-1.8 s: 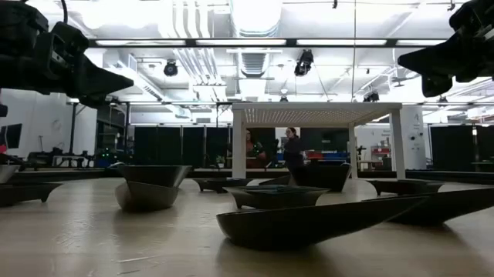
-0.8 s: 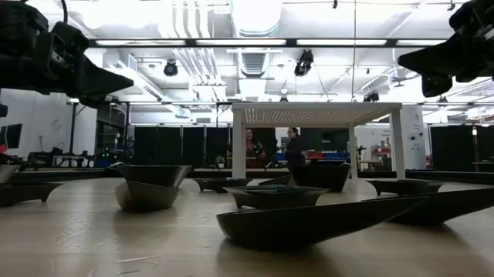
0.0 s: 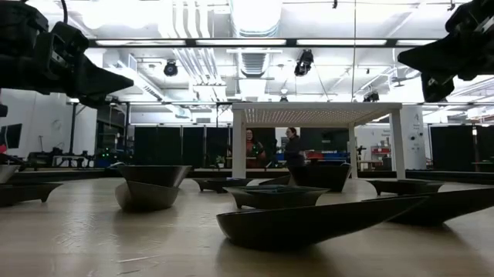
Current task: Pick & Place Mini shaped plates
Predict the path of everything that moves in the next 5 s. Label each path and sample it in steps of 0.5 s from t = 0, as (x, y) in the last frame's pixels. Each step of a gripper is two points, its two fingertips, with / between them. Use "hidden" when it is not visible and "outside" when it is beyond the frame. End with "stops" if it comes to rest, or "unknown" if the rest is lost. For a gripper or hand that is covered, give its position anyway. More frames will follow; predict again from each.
robot's right gripper: (399, 58)/(399, 58) (393, 88)/(393, 91) (381, 82)/(378, 97) (352, 98)/(341, 95) (348, 140)/(341, 135) (303, 120)/(302, 119) (293, 112)/(293, 111) (315, 137)/(315, 133) (318, 152)/(319, 148) (317, 167)/(318, 163) (317, 172)/(318, 169)

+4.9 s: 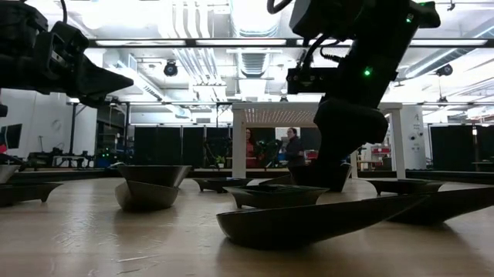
black square mini bowl: (320, 178) (317, 163) (312, 132) (312, 71) (328, 70) (342, 82) (346, 96) (346, 101) (343, 104) (340, 106) (338, 107)
robot's right gripper: (317, 172)/(318, 169) (319, 171)/(319, 171) (313, 124)/(313, 124) (313, 60)/(313, 60) (314, 45)/(314, 45) (328, 72)/(328, 72) (329, 95)/(329, 95) (332, 99)/(332, 99) (326, 101)/(326, 101) (321, 105)/(321, 105) (317, 104)/(322, 103)

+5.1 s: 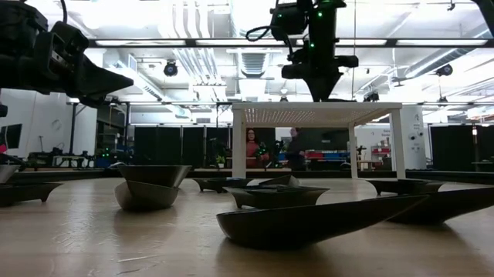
robot's right gripper: (316, 104)/(322, 102) (305, 90)/(311, 89) (325, 62)/(325, 64) (381, 27)/(382, 34) (474, 30)/(470, 42) outside outside outside outside outside outside

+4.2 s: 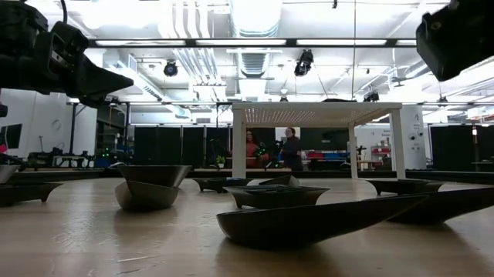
black square mini bowl: hidden hidden hidden (364, 25) (325, 39) (325, 66) (330, 80) (335, 90) (337, 97) (339, 103) (341, 105)
robot's right gripper: outside outside outside (357, 15)/(357, 15) (311, 30)/(311, 30) (312, 61)/(312, 61) (320, 74)/(320, 74) (320, 84)/(320, 84) (323, 88)/(323, 88) (321, 89)/(326, 89) (312, 77)/(317, 77)

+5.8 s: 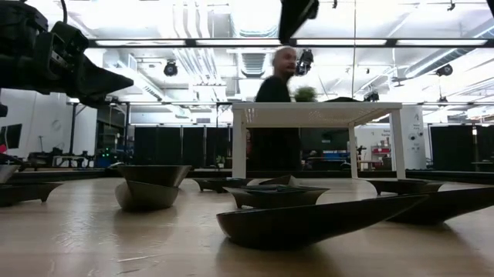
robot's left gripper: (130, 91)/(130, 91) (130, 91)/(130, 91) (130, 91)/(130, 91) (130, 90)/(130, 90) (133, 78)/(133, 78) (133, 74)/(133, 73) (134, 64)/(134, 64) (134, 61)/(134, 61) (135, 67)/(135, 67) (143, 90)/(143, 90) (157, 90)/(154, 83)
robot's right gripper: (281, 39)/(282, 42) (262, 43)/(261, 45) (276, 13)/(276, 13) outside outside (396, 4)/(396, 4) (396, 30)/(396, 30) (401, 15)/(401, 15) (388, 51)/(388, 51) (387, 60)/(386, 61) (391, 67)/(391, 67)

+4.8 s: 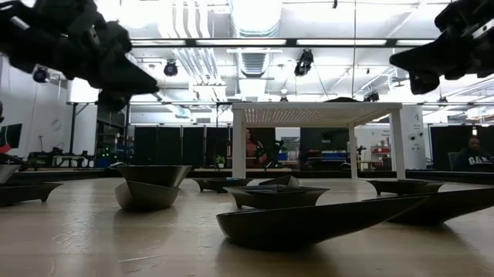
black square mini bowl: (154, 178) (154, 178) (154, 178) (155, 175) (159, 176) (161, 178) (161, 178) (161, 178) (161, 178) (165, 169) (187, 119)
robot's left gripper: (156, 85)/(154, 80) (145, 105)/(140, 99) (145, 145)/(140, 142) (150, 162)/(146, 161) (151, 162)/(146, 162) (148, 156)/(143, 158) (143, 162)/(138, 163) (145, 168)/(139, 171) (148, 170)/(144, 172) (151, 162)/(151, 162) (173, 107)/(173, 107)
robot's right gripper: (390, 60)/(390, 61) (392, 72)/(392, 72) (391, 66)/(391, 66) (391, 66)/(391, 66) (391, 66)/(391, 66) (391, 66)/(391, 66) (391, 68)/(391, 68) (391, 69)/(391, 69) (391, 70)/(391, 70) (390, 60)/(390, 60) (391, 46)/(391, 46)

